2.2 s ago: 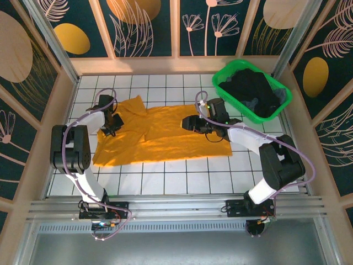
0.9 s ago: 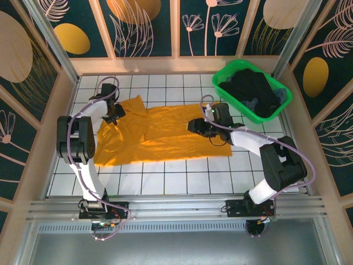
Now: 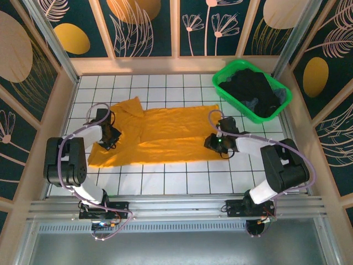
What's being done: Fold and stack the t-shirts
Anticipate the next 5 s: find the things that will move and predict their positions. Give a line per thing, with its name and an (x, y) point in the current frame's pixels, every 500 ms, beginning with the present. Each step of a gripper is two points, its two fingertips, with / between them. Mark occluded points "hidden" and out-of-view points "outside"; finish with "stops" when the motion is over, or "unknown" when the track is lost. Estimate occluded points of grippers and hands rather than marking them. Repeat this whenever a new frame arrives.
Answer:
orange t-shirt: (156, 136) (148, 141) (148, 141) (148, 141) (148, 141) (148, 142) (148, 142) (149, 143) (149, 146) (149, 149) (149, 150)
robot's left gripper: (114, 142)/(114, 141) (99, 128)/(103, 125) (126, 103)/(132, 100) (129, 102)/(136, 98) (132, 104)/(132, 104) (116, 101)/(116, 101) (114, 104)/(114, 104) (98, 112)/(98, 112) (86, 135)/(87, 134) (88, 148)/(88, 148) (88, 158)/(88, 157)
robot's right gripper: (206, 145)/(210, 147) (204, 145)/(210, 147) (212, 122)/(218, 125) (214, 121)/(219, 124) (216, 120)/(222, 124) (213, 112)/(219, 115) (215, 114)/(215, 114) (214, 107)/(214, 107) (219, 124)/(220, 124) (217, 134)/(217, 134) (216, 138)/(216, 138)

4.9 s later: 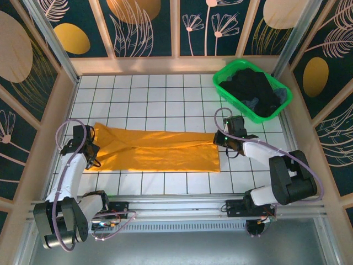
orange t-shirt: (149, 150) (148, 151) (148, 151) (148, 151) (148, 151) (150, 147) (153, 140) (155, 134) (155, 134) (155, 134) (159, 135)
robot's left gripper: (88, 157)/(88, 156) (89, 160)/(89, 160) (95, 161)/(95, 161) (98, 168)/(99, 168) (97, 167)/(101, 156) (102, 140)/(104, 135) (109, 125)/(110, 122) (115, 123)/(120, 115) (120, 131)/(127, 124) (129, 135)/(135, 130) (139, 145)/(146, 141)
robot's right gripper: (216, 138)/(216, 138) (215, 139)/(219, 141) (209, 136)/(213, 138) (206, 137)/(210, 139) (203, 135)/(207, 137) (200, 137)/(203, 138) (206, 122)/(209, 124) (201, 113)/(207, 116) (189, 119)/(196, 122) (189, 119)/(195, 122) (190, 123)/(196, 125)

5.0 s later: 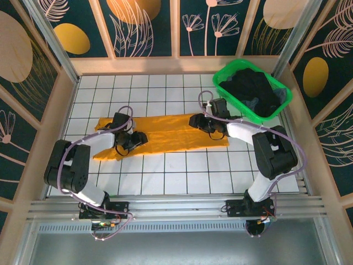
orange t-shirt: (159, 135) (159, 135) (159, 135) (159, 135) (159, 135) (159, 135) (160, 133) (169, 127) (181, 124) (185, 129) (185, 130)
robot's left gripper: (140, 145)/(146, 141) (108, 144)/(116, 138) (110, 146)/(115, 141) (113, 142)/(113, 142) (107, 133)/(108, 133) (96, 140)/(105, 134) (122, 151)/(124, 149) (128, 126)/(129, 123) (163, 94)/(165, 92) (155, 101)/(163, 94) (154, 155)/(162, 152)
robot's right gripper: (190, 123)/(196, 125) (191, 126)/(197, 128) (191, 126)/(197, 128) (190, 126)/(196, 129) (190, 126)/(196, 128) (209, 123)/(214, 126) (215, 122)/(217, 123) (218, 131)/(220, 132) (195, 165)/(198, 166) (195, 158)/(202, 161) (209, 169)/(217, 172)

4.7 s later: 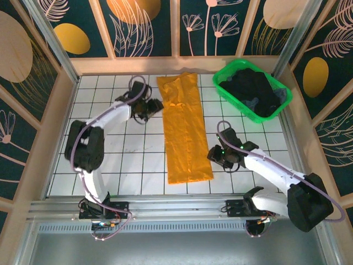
orange t-shirt: (185, 130) (185, 130) (183, 131) (182, 131) (182, 120) (181, 112) (181, 109) (181, 109) (181, 109) (181, 109) (181, 112)
robot's left gripper: (153, 115)/(161, 109) (157, 166)/(166, 163) (163, 182)/(173, 178) (164, 182)/(164, 181) (166, 150)/(166, 150) (165, 120)/(165, 120) (164, 112)/(167, 110) (152, 127)/(160, 120) (159, 145)/(166, 137) (162, 142)/(166, 138) (163, 141)/(163, 141)
robot's right gripper: (210, 157)/(217, 161) (208, 175)/(214, 177) (203, 180)/(203, 180) (202, 182)/(202, 182) (201, 148)/(202, 148) (201, 118)/(201, 118) (199, 109)/(201, 110) (202, 116)/(215, 122) (199, 135)/(207, 141) (198, 138)/(202, 141) (201, 139)/(201, 139)

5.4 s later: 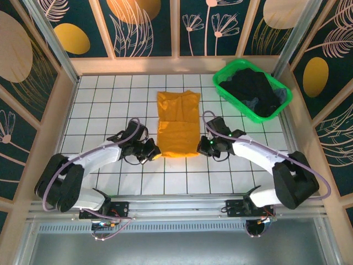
orange t-shirt: (178, 125) (179, 114) (179, 110) (179, 106) (179, 104) (179, 105) (179, 105) (172, 104) (138, 99) (112, 99) (104, 100)
robot's left gripper: (160, 154)/(160, 154) (165, 123)/(165, 123) (161, 99)/(162, 99) (160, 91)/(160, 91) (156, 91)/(163, 82) (164, 112)/(169, 104) (189, 125)/(193, 113) (192, 118)/(193, 108) (163, 109)/(163, 109) (115, 110)/(115, 109) (104, 111)/(114, 97)
robot's right gripper: (199, 151)/(199, 151) (201, 127)/(201, 127) (200, 99)/(200, 99) (198, 90)/(198, 90) (193, 83)/(202, 88) (202, 100)/(211, 105) (214, 112)/(222, 118) (216, 115)/(224, 121) (218, 117)/(225, 123) (212, 116)/(219, 122) (211, 105)/(220, 113)

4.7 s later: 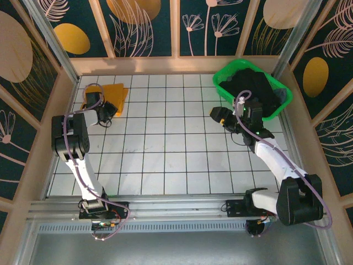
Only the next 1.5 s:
robot's left gripper: (114, 111)/(115, 110) (105, 104)/(115, 89) (84, 136)/(102, 125) (88, 124)/(107, 117)
robot's right gripper: (210, 112)/(217, 118) (220, 102)/(232, 111) (238, 126)/(257, 132) (245, 118)/(263, 124)

